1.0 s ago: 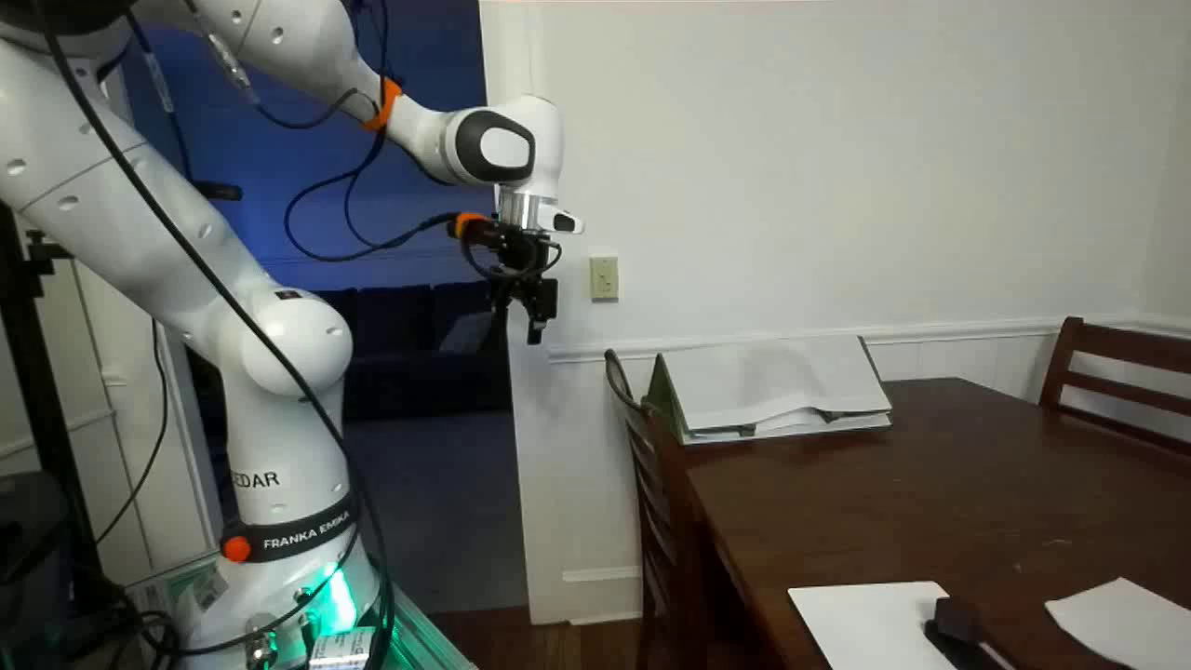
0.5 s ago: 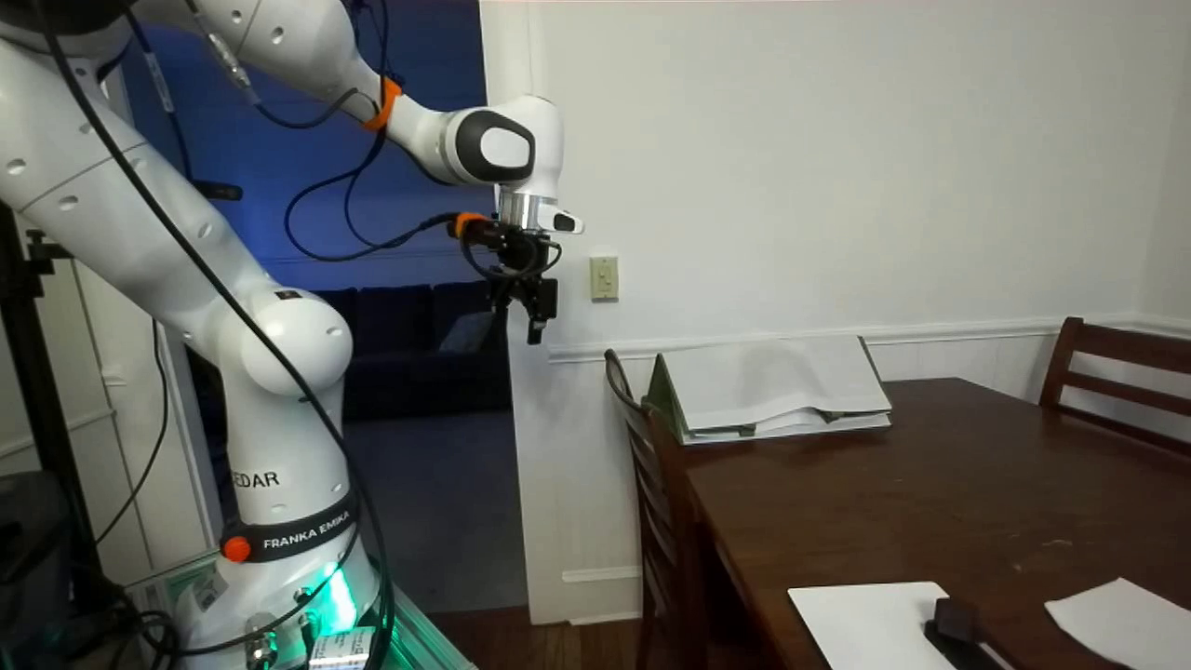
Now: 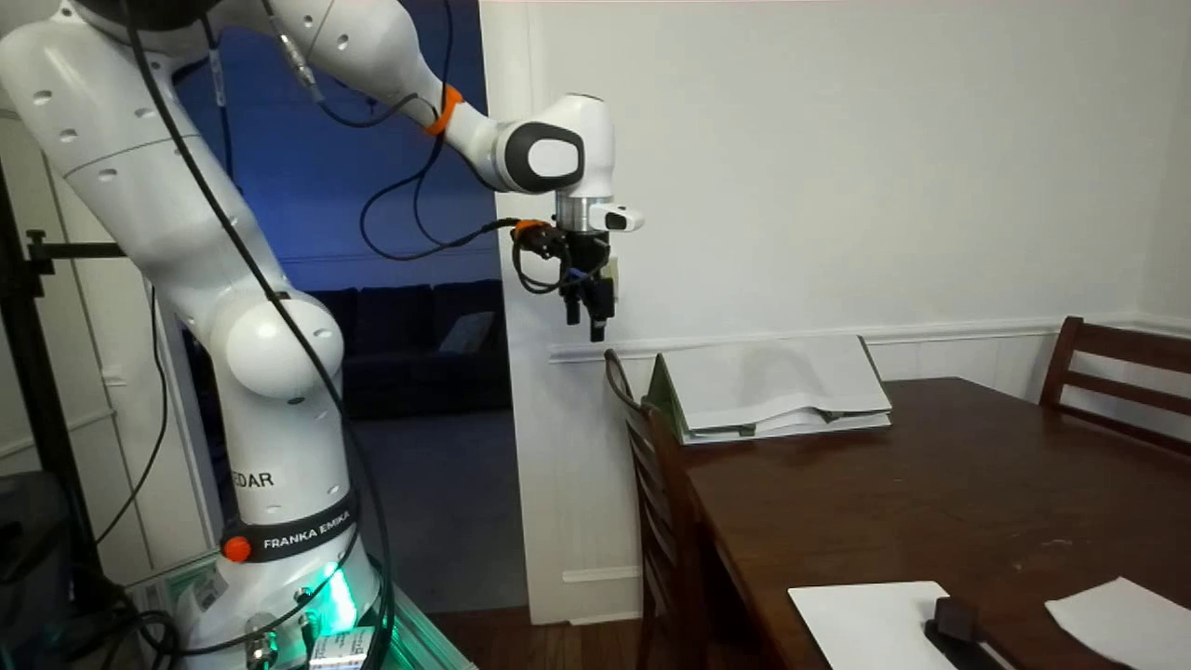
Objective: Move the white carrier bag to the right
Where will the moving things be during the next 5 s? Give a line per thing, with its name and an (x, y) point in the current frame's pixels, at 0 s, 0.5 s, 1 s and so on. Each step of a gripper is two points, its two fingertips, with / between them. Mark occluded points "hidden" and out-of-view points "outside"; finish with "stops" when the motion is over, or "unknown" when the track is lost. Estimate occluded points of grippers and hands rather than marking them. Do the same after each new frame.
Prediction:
white carrier bag: (769, 391) (769, 391) (769, 391) (769, 391) (769, 391) (769, 391) (769, 391) (776, 390) (792, 389) (808, 387) (869, 397)
gripper: (598, 341)/(576, 326) (599, 325)/(589, 306) (610, 325)/(603, 306) (613, 326)/(605, 308) (626, 337)/(615, 318) (647, 351)/(629, 336) (671, 350)/(651, 337) (677, 362)/(660, 351) (680, 360)/(674, 356) (700, 349)/(699, 348) (769, 345)/(768, 343)

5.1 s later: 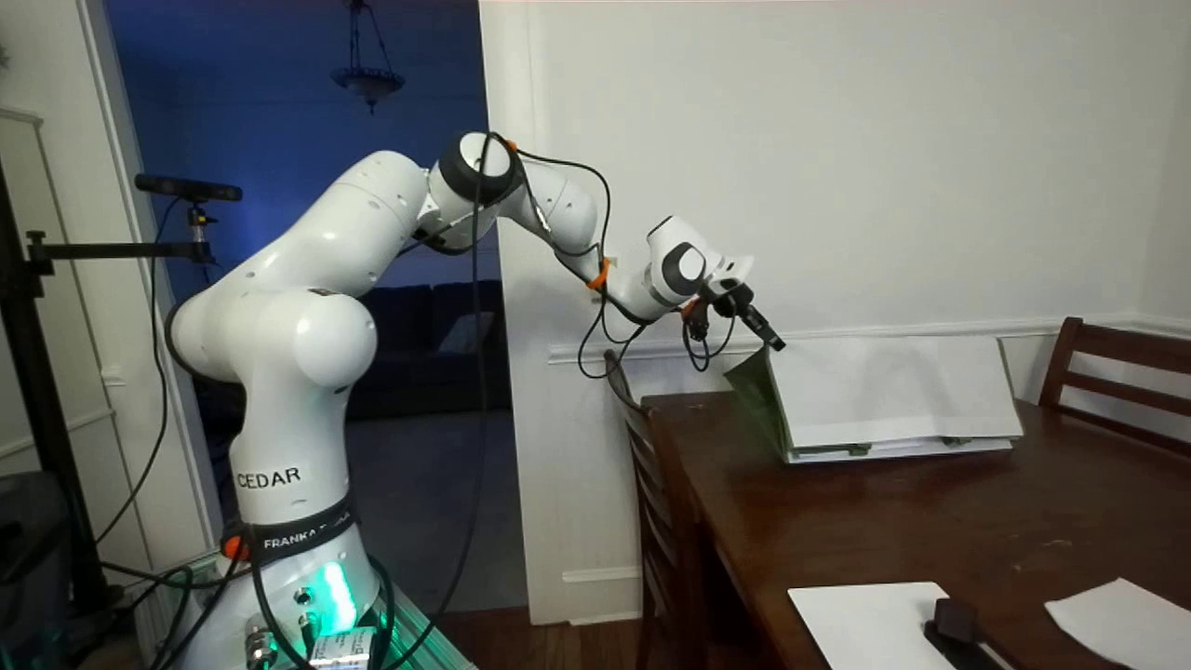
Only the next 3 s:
white carrier bag: (878, 398) (959, 434) (1020, 488) (1016, 502) (1012, 515) stops
gripper: (779, 346)/(779, 344) (840, 366)/(839, 365) (857, 405)/(856, 404) (836, 422)/(836, 421) (806, 394)/(804, 387) (783, 349)/(787, 346) (805, 309)/(795, 304)

